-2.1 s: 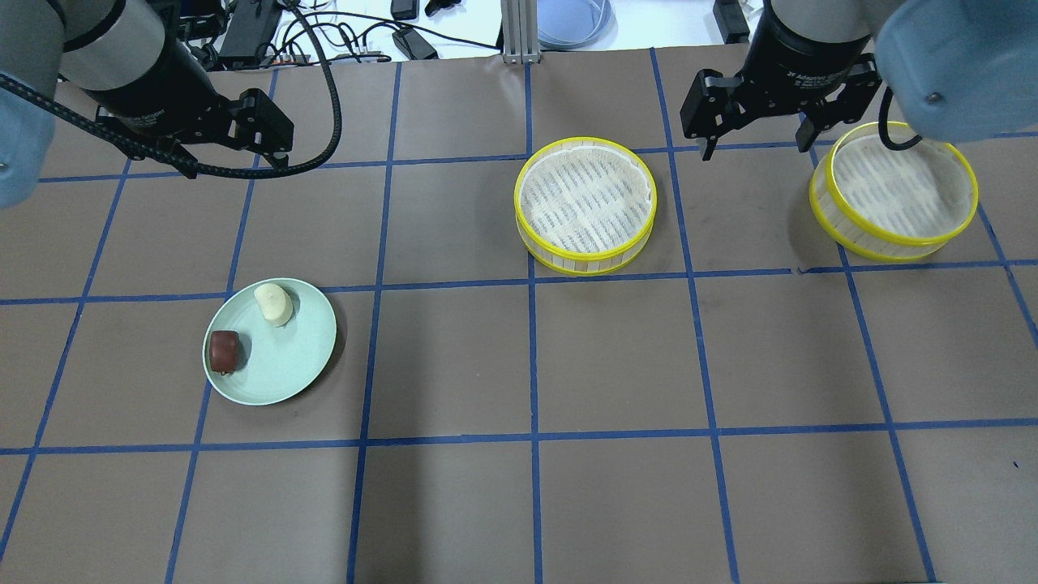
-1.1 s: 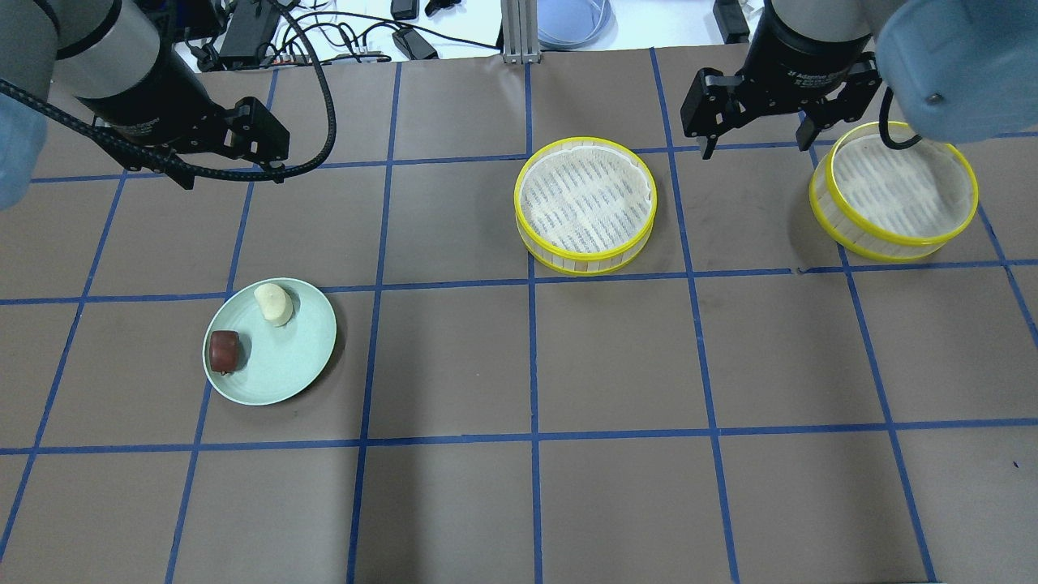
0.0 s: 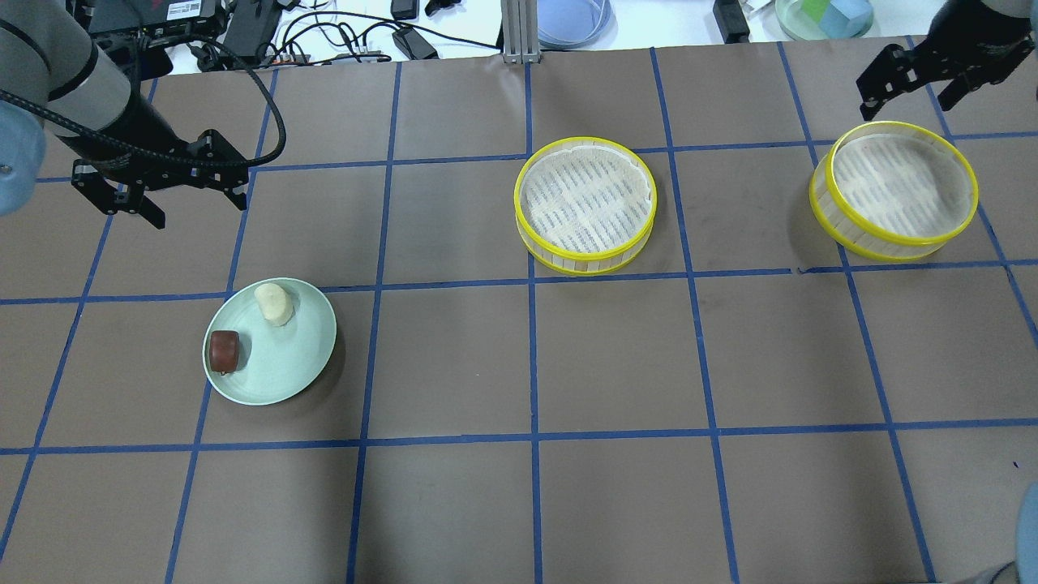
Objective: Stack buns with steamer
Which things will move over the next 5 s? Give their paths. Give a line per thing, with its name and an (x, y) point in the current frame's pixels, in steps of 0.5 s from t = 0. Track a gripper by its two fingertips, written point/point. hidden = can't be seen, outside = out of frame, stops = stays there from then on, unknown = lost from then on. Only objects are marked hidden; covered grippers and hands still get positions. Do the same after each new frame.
white bun: (274, 303) (274, 303) (274, 303) (274, 303) (271, 285) (278, 247) (364, 174) (475, 144) (538, 160) (544, 192) (563, 208)
yellow-rimmed steamer basket: (894, 191) (894, 191) (894, 191) (894, 191) (898, 202) (906, 213) (912, 198) (905, 188) (883, 178) (852, 163) (810, 153)
robot's left gripper: (167, 221)/(242, 204) (197, 251)/(261, 228) (225, 284)/(281, 260) (246, 308)/(296, 287) (267, 306)/(283, 299) (266, 245)/(271, 242) (355, 174)/(358, 171) (476, 132)/(478, 128) (548, 170)/(551, 167) (554, 208)/(556, 205) (543, 213)/(563, 182)
robot's right gripper: (864, 114)/(937, 105) (928, 130)/(990, 117) (945, 169)/(1000, 158) (944, 192)/(994, 186) (948, 195)/(989, 190) (965, 194)/(971, 193) (980, 182)/(986, 181) (975, 175)/(981, 175) (949, 167)/(955, 166) (917, 154)/(923, 154) (889, 140)/(895, 139)

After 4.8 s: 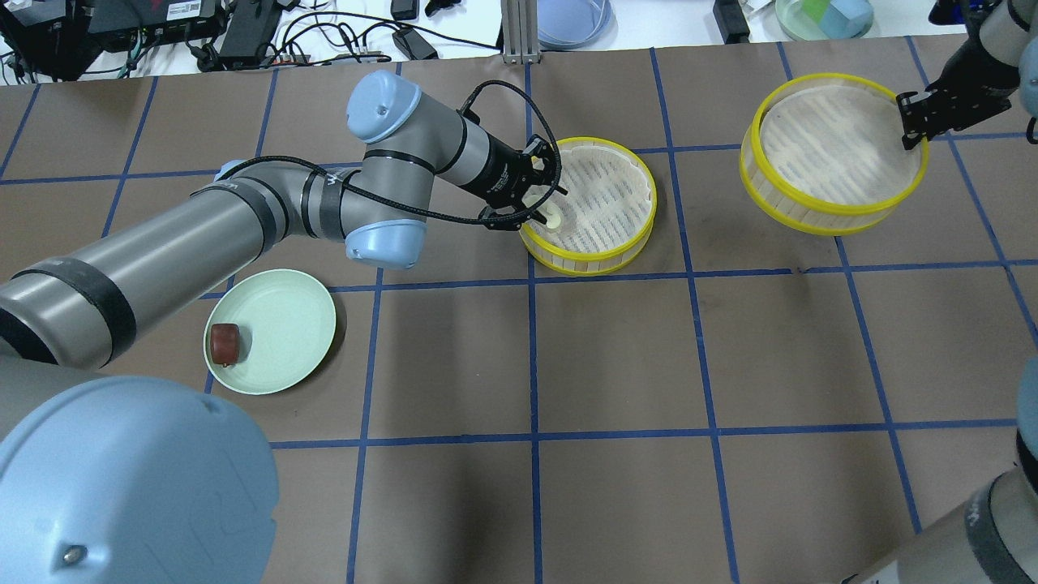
white bun: (548, 211) (587, 202) (605, 196) hidden hidden hidden hidden hidden hidden hidden hidden
brown bun: (224, 342) (224, 342) (224, 342) (224, 342) (224, 342) (224, 342) (224, 342) (224, 339) (224, 324) (219, 270) (245, 211)
yellow-rimmed steamer basket: (834, 154) (771, 151) (702, 151) (621, 168) (603, 172) (594, 175) stops
robot's left gripper: (548, 214)/(560, 196) (541, 198)/(566, 154) (490, 161)/(519, 113) (327, 170)/(381, 141) (184, 220)/(249, 206) (171, 304)/(231, 289) (197, 332)/(250, 315) (213, 337)/(247, 327) (223, 322)/(229, 320) (213, 265)/(218, 263) (238, 201)/(242, 199)
robot's right gripper: (906, 143)/(912, 143) (845, 145)/(852, 145) (777, 151)/(783, 151) (694, 174)/(700, 176) (664, 181)/(669, 182) (654, 185)/(659, 186) (656, 186)/(662, 188) (656, 187)/(662, 188) (660, 192)/(665, 193) (658, 192)/(669, 194) (642, 180)/(687, 192)

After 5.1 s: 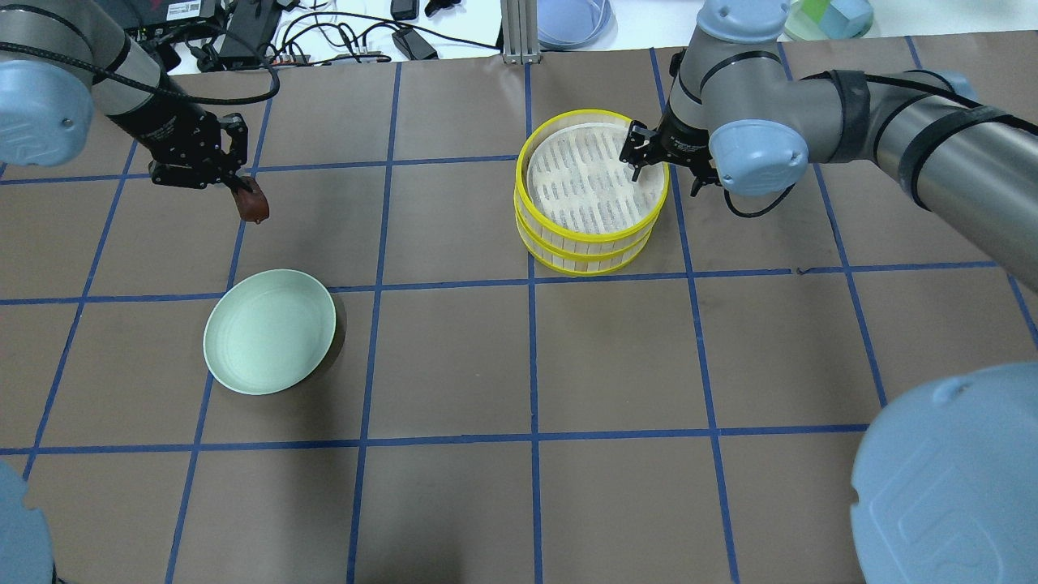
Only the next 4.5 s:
brown bun: (250, 200) (281, 159) (356, 121) (449, 106) (535, 114) (564, 155) (562, 161) stops
robot's left gripper: (244, 191)/(247, 189) (272, 151)/(276, 148) (348, 112)/(351, 109) (441, 87)/(443, 84) (526, 109)/(528, 105) (557, 150)/(560, 145) (537, 155)/(566, 105) (433, 120)/(473, 67) (287, 165)/(355, 143) (224, 173)/(304, 168)
robot's right gripper: (640, 177)/(689, 190) (649, 147)/(709, 161) (704, 132)/(782, 139) (682, 129)/(773, 132) (674, 143)/(764, 145) (672, 147)/(762, 148) (668, 147)/(758, 149) (662, 147)/(751, 151) (671, 154)/(758, 150) (685, 160)/(772, 148)

